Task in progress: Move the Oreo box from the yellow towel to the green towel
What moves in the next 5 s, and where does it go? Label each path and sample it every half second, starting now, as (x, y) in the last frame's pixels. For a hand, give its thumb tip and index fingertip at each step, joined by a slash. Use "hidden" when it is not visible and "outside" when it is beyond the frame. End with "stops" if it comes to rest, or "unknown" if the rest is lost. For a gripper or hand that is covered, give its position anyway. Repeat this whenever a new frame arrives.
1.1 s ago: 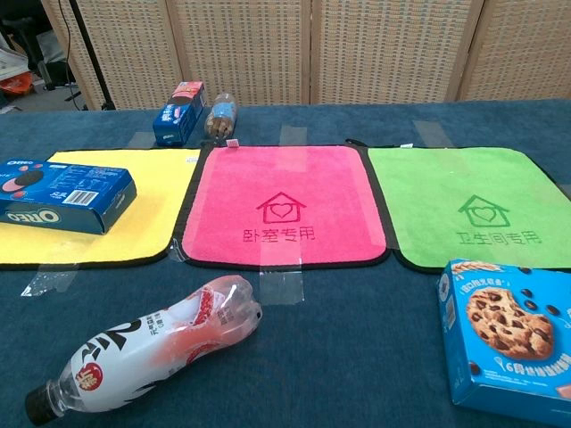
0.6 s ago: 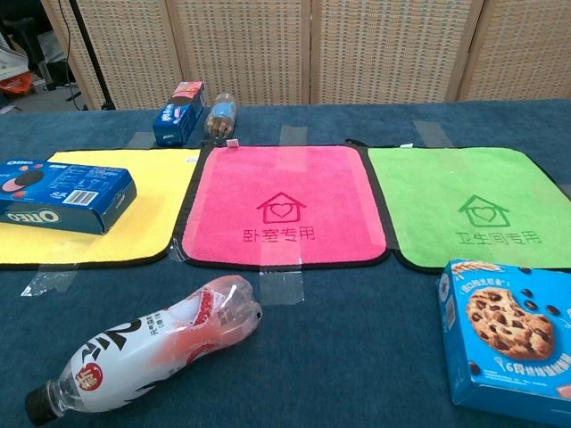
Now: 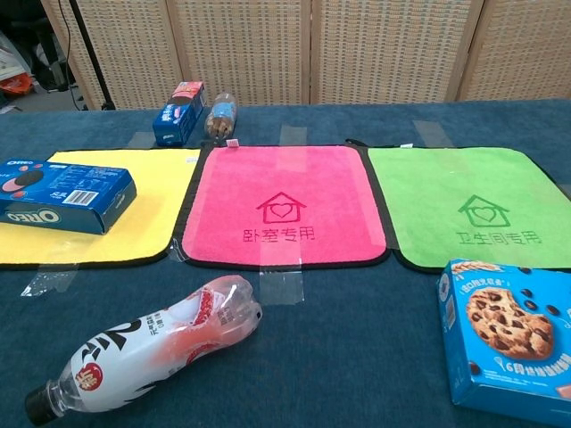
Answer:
large blue Oreo box: (55, 195) (55, 195) (63, 195) (110, 192) (183, 187) (262, 189) (325, 198) (340, 200) stops
left robot hand: outside outside outside (36, 151)/(44, 167) (112, 151)/(120, 167) (188, 157)/(196, 153) (257, 165)/(258, 153) (224, 125)/(215, 100) outside outside outside
right robot hand: outside outside outside outside outside outside outside outside outside (482, 77)/(395, 70) (322, 110)/(268, 134)

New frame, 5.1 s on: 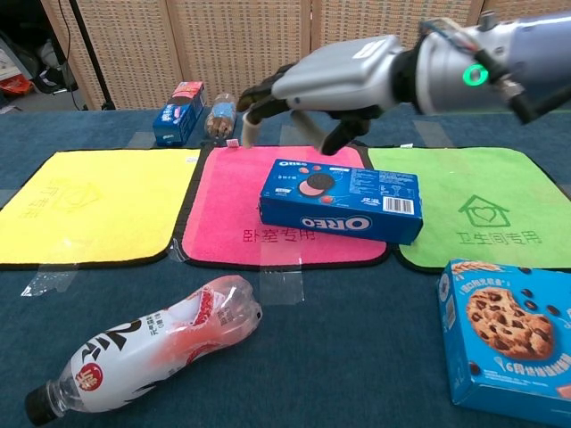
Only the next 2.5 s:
large blue Oreo box: (341, 201) (341, 201) (361, 200) (426, 194) (479, 188) (489, 187)
right robot hand: (295, 116)/(247, 144) (241, 176)/(216, 197) (271, 178)/(275, 209) (339, 180)/(349, 210) (401, 175)/(404, 205) (411, 169)/(399, 199)

